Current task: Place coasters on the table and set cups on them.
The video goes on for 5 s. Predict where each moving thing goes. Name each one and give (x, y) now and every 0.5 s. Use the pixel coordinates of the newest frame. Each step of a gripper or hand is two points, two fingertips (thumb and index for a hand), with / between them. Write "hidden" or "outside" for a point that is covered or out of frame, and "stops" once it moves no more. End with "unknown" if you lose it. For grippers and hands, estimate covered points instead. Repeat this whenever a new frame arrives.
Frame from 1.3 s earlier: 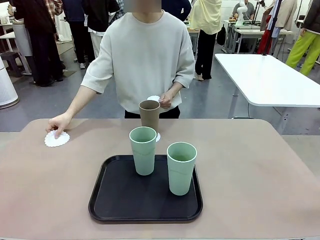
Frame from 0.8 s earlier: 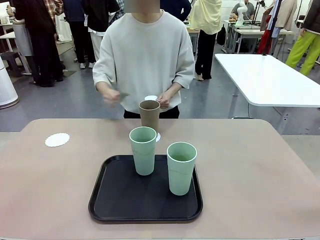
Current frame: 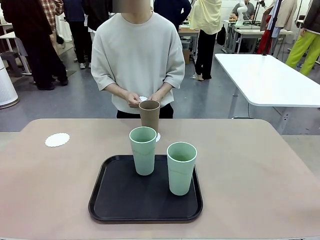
white scalloped paper coaster: (143, 100) (146, 99) (149, 99) (153, 98) stops
hand on the left: (141, 100)/(141, 103) (143, 99)/(143, 102) (146, 99)/(145, 102) (149, 98)/(146, 102) stops
hand on the right: (148, 99)/(148, 103) (150, 99)/(151, 103) (153, 99)/(154, 103) (155, 100)/(157, 103) stops
robot's left gripper: outside outside outside (1, 91)/(6, 86) (45, 114)/(45, 98) (21, 149)/(33, 129) (7, 154)/(23, 136) (18, 155)/(35, 137) (78, 156)/(95, 137) (107, 165)/(120, 144) (100, 158)/(112, 137)

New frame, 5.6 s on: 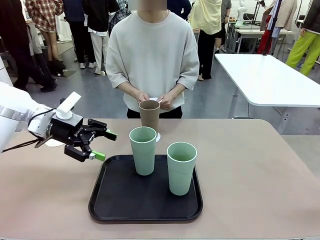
robot's left gripper: (105, 158)/(116, 139) (118, 152)/(123, 135) (122, 159)/(127, 142) (124, 161)/(129, 144) (128, 162)/(133, 145) (132, 164)/(137, 148) (134, 165)/(140, 149) (138, 168)/(145, 150) (141, 170)/(148, 152) (142, 168)/(148, 150) (147, 167)/(153, 149)

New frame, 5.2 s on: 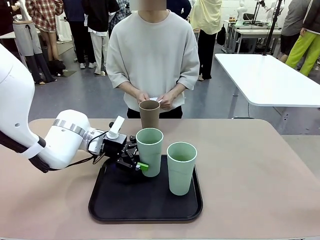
light green plastic cup: (150, 151) (150, 151) (150, 151) (149, 150) (109, 113) (71, 90) (65, 87) (66, 87) (51, 86) (46, 88) (41, 91)
robot's left gripper: (148, 168)/(154, 150) (149, 169)/(155, 152) (158, 162)/(159, 159) (154, 167)/(158, 153) (120, 131)/(124, 121) (73, 103)/(80, 94) (73, 103)/(80, 95) (74, 103)/(80, 93) (58, 98)/(64, 91) (45, 95)/(53, 89) (46, 97)/(54, 91)

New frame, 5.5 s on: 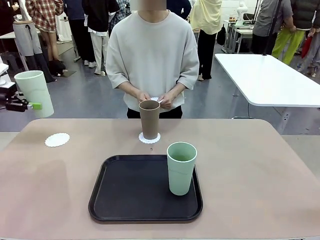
light green plastic cup: (36, 94) (38, 110) (46, 117) (51, 122) stops
robot's left gripper: (42, 109)/(50, 100) (44, 123)/(52, 113) (52, 129)/(59, 120) (56, 133)/(63, 124) (55, 132)/(62, 123) (56, 135)/(63, 125) (55, 136)/(63, 126) (53, 138)/(63, 127) (52, 138)/(62, 127) (49, 142)/(59, 131) (34, 134)/(43, 121)

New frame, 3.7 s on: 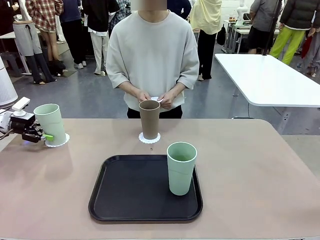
robot's left gripper: (53, 138)/(63, 127) (52, 138)/(62, 127) (46, 142)/(55, 131) (23, 127)/(32, 113) outside/(8, 94) outside/(8, 90) outside/(9, 92) outside/(0, 98) outside outside outside

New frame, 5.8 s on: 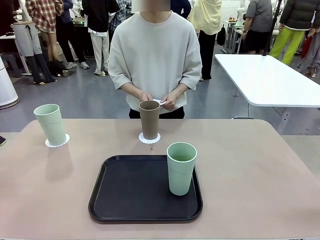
white scalloped paper coaster: (158, 101) (158, 101) (159, 100) (180, 103) (227, 127) (246, 140) stops
hand on the left: (152, 100)/(150, 104) (153, 100)/(150, 104) (153, 100)/(150, 104) (152, 100)/(149, 104) (151, 100)/(147, 104) (149, 100)/(145, 104) (149, 100)/(146, 104) (146, 101)/(143, 108) (143, 101)/(140, 109) (144, 102)/(142, 110) (147, 102)/(145, 110)
hand on the right: (161, 102)/(162, 105) (161, 102)/(162, 105) (163, 101)/(162, 104) (185, 103)/(185, 106) (232, 126)/(234, 123) (249, 140)/(255, 133) (183, 108)/(185, 111) (147, 98)/(149, 106) (138, 97)/(141, 106) (139, 98)/(143, 106) (142, 99)/(145, 107)
robot's left gripper: outside/(4, 142) outside outside outside stops
robot's right gripper: outside outside outside outside outside outside (319, 155)/(317, 134) (287, 130)/(282, 126) (254, 137)/(253, 144) (265, 139)/(263, 155) (271, 143)/(269, 159)

